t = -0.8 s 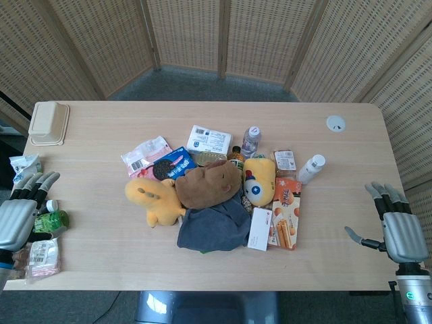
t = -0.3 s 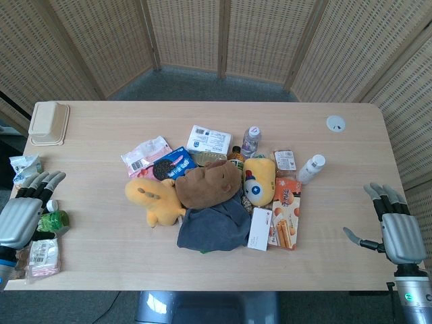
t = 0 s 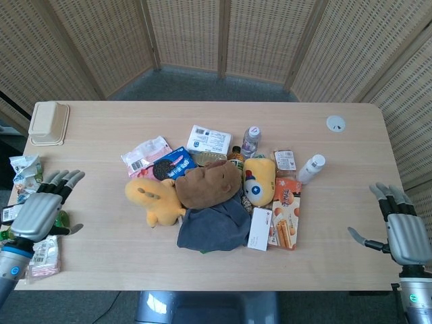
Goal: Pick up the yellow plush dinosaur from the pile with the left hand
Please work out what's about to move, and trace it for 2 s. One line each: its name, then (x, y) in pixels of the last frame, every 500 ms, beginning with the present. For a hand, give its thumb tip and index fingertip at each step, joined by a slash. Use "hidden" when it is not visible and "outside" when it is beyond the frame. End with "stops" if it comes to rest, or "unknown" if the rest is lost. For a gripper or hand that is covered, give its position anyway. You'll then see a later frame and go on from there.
yellow plush dinosaur: (157, 200) (157, 200) (165, 188) (151, 148) (122, 113)
brown plush capybara: (208, 184) (208, 184) (218, 178) (206, 181) (183, 195)
dark blue cloth: (215, 223) (215, 223) (217, 220) (221, 217) (223, 215)
left robot hand: (82, 225)/(84, 173) (130, 219)/(139, 174) (148, 200)/(153, 164) (138, 163)/(130, 127) (110, 134)/(89, 95)
right robot hand: (348, 227)/(370, 186) (358, 228)/(383, 188) (362, 229)/(387, 189) (366, 232)/(392, 191) (369, 233)/(396, 193)

